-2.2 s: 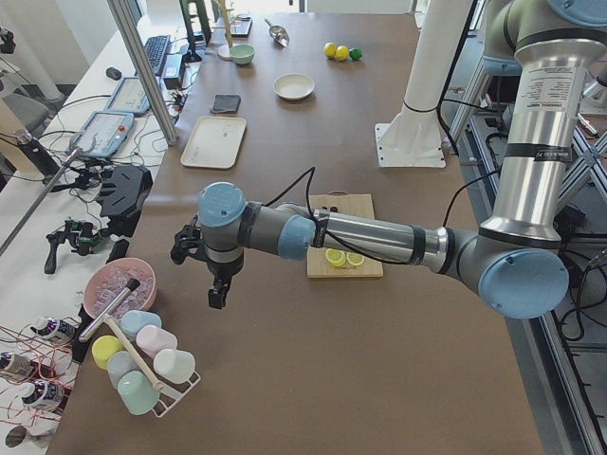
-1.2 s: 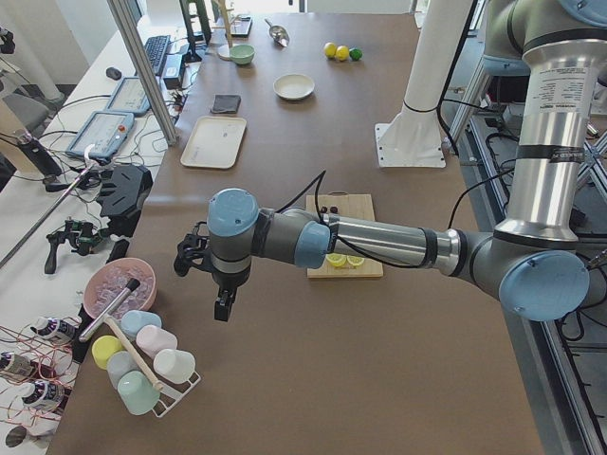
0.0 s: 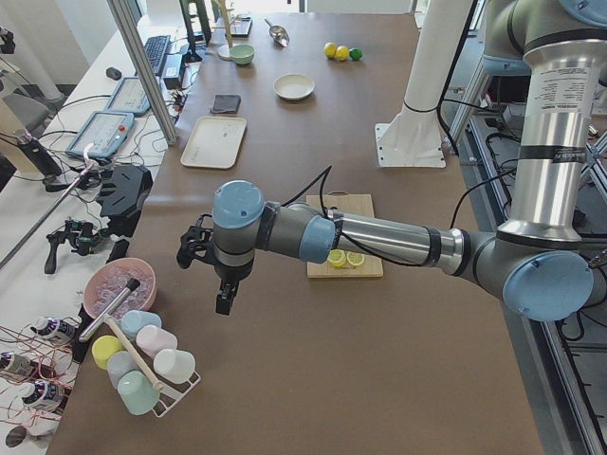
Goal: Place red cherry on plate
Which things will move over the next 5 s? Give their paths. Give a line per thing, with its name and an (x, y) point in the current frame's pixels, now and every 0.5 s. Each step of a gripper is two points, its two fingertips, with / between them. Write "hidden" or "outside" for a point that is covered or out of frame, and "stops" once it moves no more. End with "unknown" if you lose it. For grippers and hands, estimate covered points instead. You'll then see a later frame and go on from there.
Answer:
cream round plate: (294, 86) (294, 86) (294, 86) (294, 86) (294, 86) (294, 86) (294, 86) (294, 86) (294, 86) (295, 88) (295, 99)
robot's right gripper: (290, 3)/outside (289, 3)/outside (289, 3)/outside (290, 3)/outside (290, 5)/outside (287, 22)/(286, 15) (292, 56)/(289, 48) (297, 75)/(294, 68) (297, 79)/(295, 72) (294, 79)/(293, 78) (290, 77)/(290, 76)

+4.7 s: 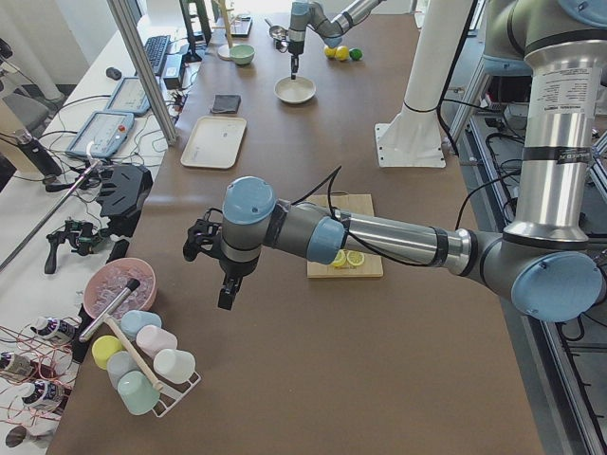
cream round plate: (295, 89) (295, 104) (296, 119) (296, 134) (296, 137) stops
robot's left gripper: (227, 303)/(240, 271) (227, 303)/(240, 270) (227, 303)/(239, 270) (225, 293)/(237, 261) (242, 239)/(245, 211) (259, 214)/(259, 189) (284, 201)/(281, 179) (310, 198)/(307, 179) (323, 202)/(320, 186) (324, 208)/(322, 194) (324, 209)/(323, 200)
robot's right gripper: (292, 79)/(292, 78) (288, 79)/(288, 79) (288, 105)/(288, 104) (296, 122)/(296, 121) (298, 124)/(298, 124) (297, 126)/(297, 123) (288, 117)/(289, 111) (273, 96)/(275, 90) (269, 89)/(271, 83) stops

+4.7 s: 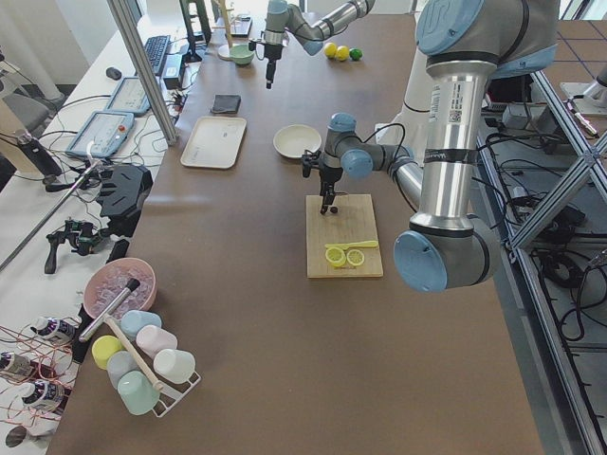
pair of dark red cherries: (329, 209) (329, 208) (328, 205) (321, 188) (315, 170) (309, 153) (303, 144) stops
robot's left gripper: (324, 209)/(322, 196) (325, 207)/(324, 203) (325, 203)/(325, 203) (320, 184)/(320, 183) (310, 159)/(310, 158) (305, 141)/(305, 141) (301, 140)/(301, 140) (303, 139)/(303, 139) (305, 140)/(303, 127) (279, 156)/(281, 140) (234, 188)/(243, 171)
robot's right gripper: (269, 89)/(271, 83) (269, 89)/(271, 83) (269, 88)/(271, 83) (269, 88)/(271, 83) (269, 87)/(271, 81) (270, 86)/(272, 80) (270, 86)/(273, 80) (271, 85)/(273, 80) (272, 84)/(274, 79) (269, 73)/(271, 66) (270, 41)/(269, 32)

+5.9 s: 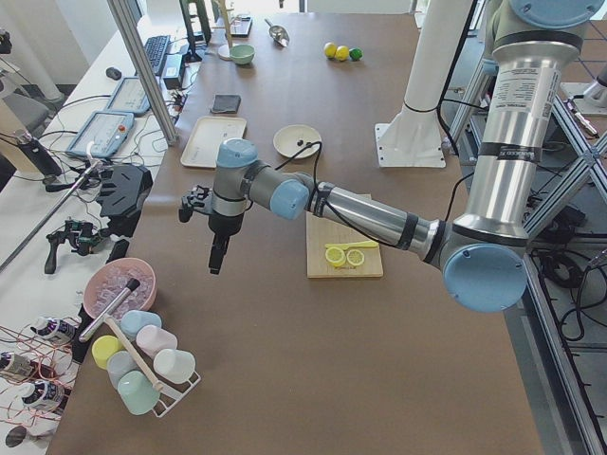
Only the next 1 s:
robot's left gripper: (214, 288)/(222, 260) (218, 311)/(226, 279) (218, 313)/(227, 281)

